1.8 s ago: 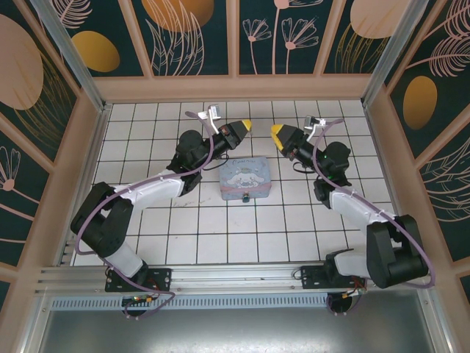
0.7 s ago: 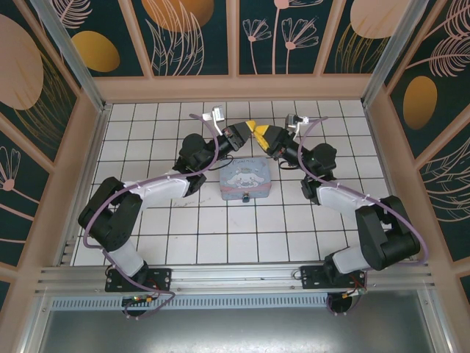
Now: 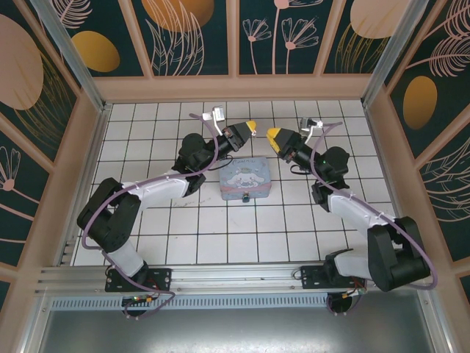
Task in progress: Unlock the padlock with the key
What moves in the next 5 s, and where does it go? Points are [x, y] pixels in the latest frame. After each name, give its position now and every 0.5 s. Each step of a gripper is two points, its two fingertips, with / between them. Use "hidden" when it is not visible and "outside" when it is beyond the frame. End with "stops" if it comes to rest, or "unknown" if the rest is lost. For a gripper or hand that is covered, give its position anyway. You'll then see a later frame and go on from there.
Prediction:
small silver keys on ring: [254, 132] [255, 132] [254, 134] [254, 134] [255, 139] [257, 146] [258, 153] [258, 155] [256, 156] [253, 157] [250, 158]
robot's left gripper: [254, 123]/[254, 123] [255, 122]/[255, 122] [255, 122]/[255, 122] [255, 122]/[255, 122] [252, 126]/[256, 123] [242, 120]/[252, 107] [243, 101]/[255, 85] [243, 104]/[255, 87] [247, 106]/[259, 89] [236, 120]/[248, 108] [242, 136]/[248, 131]
robot's right gripper: [269, 130]/[268, 133] [262, 131]/[261, 134] [256, 131]/[256, 134] [256, 130]/[256, 130] [257, 133]/[257, 133] [259, 141]/[259, 141] [262, 147]/[262, 147] [262, 151]/[262, 151] [262, 151]/[262, 151] [263, 154]/[263, 154] [253, 156]/[253, 156]

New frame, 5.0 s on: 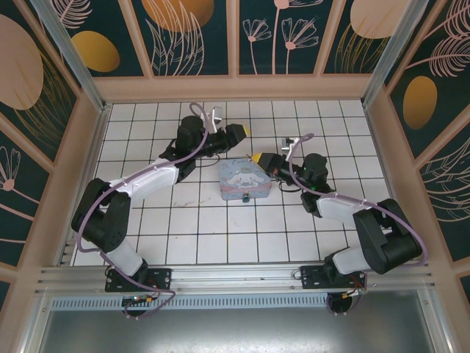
small silver keys on ring: [250, 158] [248, 156] [246, 153] [245, 151] [245, 151] [245, 151] [245, 150] [246, 144] [246, 142] stops
robot's left gripper: [241, 135]/[248, 131] [240, 144]/[244, 141] [241, 141]/[244, 139] [242, 142]/[244, 141] [243, 142]/[243, 142] [244, 142]/[244, 142] [244, 140]/[244, 140] [244, 134]/[244, 134] [244, 132]/[244, 132] stops
robot's right gripper: [253, 156]/[253, 156] [252, 151]/[252, 151] [248, 148]/[248, 148] [247, 148]/[247, 148] [247, 148]/[247, 148] [247, 146]/[248, 150] [263, 136]/[269, 145] [270, 134]/[284, 143] [268, 136]/[276, 146] [253, 138]/[254, 142] [248, 132]/[248, 135]

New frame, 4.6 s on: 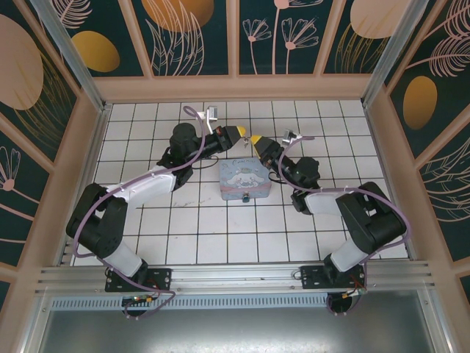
small silver keys on ring: [246, 140] [245, 140] [245, 141] [245, 141] [243, 142] [241, 143] [240, 143] [243, 147] [246, 148] [243, 149] [241, 151]
robot's left gripper: [243, 130]/[244, 130] [244, 129]/[244, 129] [243, 130]/[244, 129] [243, 130]/[244, 129] [243, 129]/[243, 129] [241, 132]/[241, 132] [239, 133]/[240, 132] [230, 133]/[240, 127] [231, 140]/[241, 134] [239, 144]/[245, 140] [241, 142]/[244, 140]
robot's right gripper: [253, 137]/[253, 140] [247, 133]/[247, 135] [247, 133]/[246, 135] [246, 137]/[246, 138] [245, 138]/[245, 138] [244, 140]/[244, 140] [244, 140]/[244, 140] [249, 144]/[249, 144] [249, 146]/[249, 146] [247, 146]/[247, 146] [243, 149]/[243, 149]

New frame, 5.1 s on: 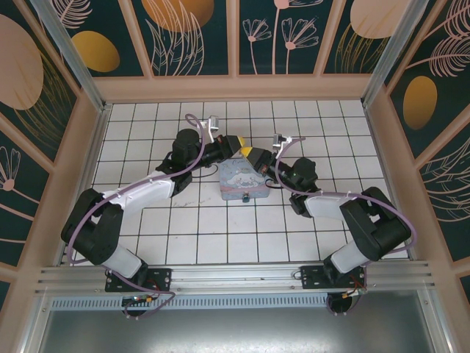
small silver keys on ring: [241, 151] [242, 151] [242, 149] [240, 145] [239, 146] [239, 146] [245, 150] [250, 153] [253, 157] [252, 163] [251, 168]
robot's left gripper: [242, 141]/[244, 140] [243, 139]/[244, 139] [244, 136]/[244, 135] [242, 133]/[243, 133] [242, 132]/[242, 132] [239, 135]/[243, 132] [216, 144]/[231, 137] [212, 194]/[230, 191] [232, 203]/[249, 204] [240, 201]/[256, 203] [236, 194]/[253, 198]
robot's right gripper: [243, 149]/[243, 149] [253, 146]/[253, 149] [245, 142]/[246, 144] [241, 143]/[241, 144] [241, 142]/[241, 142] [241, 142]/[241, 142] [252, 143]/[252, 143] [256, 148]/[256, 148] [256, 157]/[256, 157] [255, 163]/[255, 163] [254, 165]/[254, 165]

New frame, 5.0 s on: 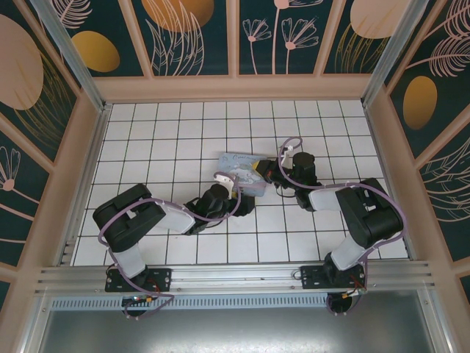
robot's left gripper: [236, 194]/[253, 198] [238, 193]/[255, 198] [246, 192]/[262, 196] [247, 192]/[262, 194] [250, 190]/[263, 192] [251, 190]/[263, 190] [254, 191]/[263, 191] [253, 190]/[260, 188] [252, 190]/[258, 188] stops

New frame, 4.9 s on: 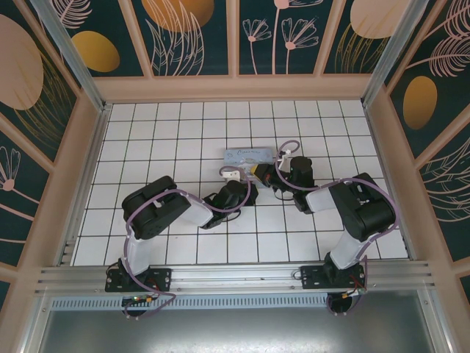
small silver keys on ring: [250, 171] [255, 168] [267, 201] [264, 202] [262, 202] [260, 202] [259, 201] [258, 199] [258, 198] [257, 195] [255, 192]
robot's left gripper: [253, 188]/[255, 188] [249, 189]/[251, 189] [243, 190]/[245, 190] [250, 190]/[251, 190] [252, 192]/[254, 191] [254, 191]/[255, 190] [254, 191]/[255, 190] [254, 191]/[255, 190] [254, 190]/[255, 189] [253, 189]/[254, 188] [252, 186]/[253, 185]
robot's right gripper: [252, 169]/[252, 169] [258, 165]/[258, 165] [269, 198]/[269, 198] [266, 205]/[266, 205] [265, 202]/[265, 202] [261, 199]/[261, 199] [261, 199]/[261, 199] [260, 196]/[260, 196] [260, 195]/[260, 195] [259, 193]/[259, 193] [258, 189]/[258, 190]

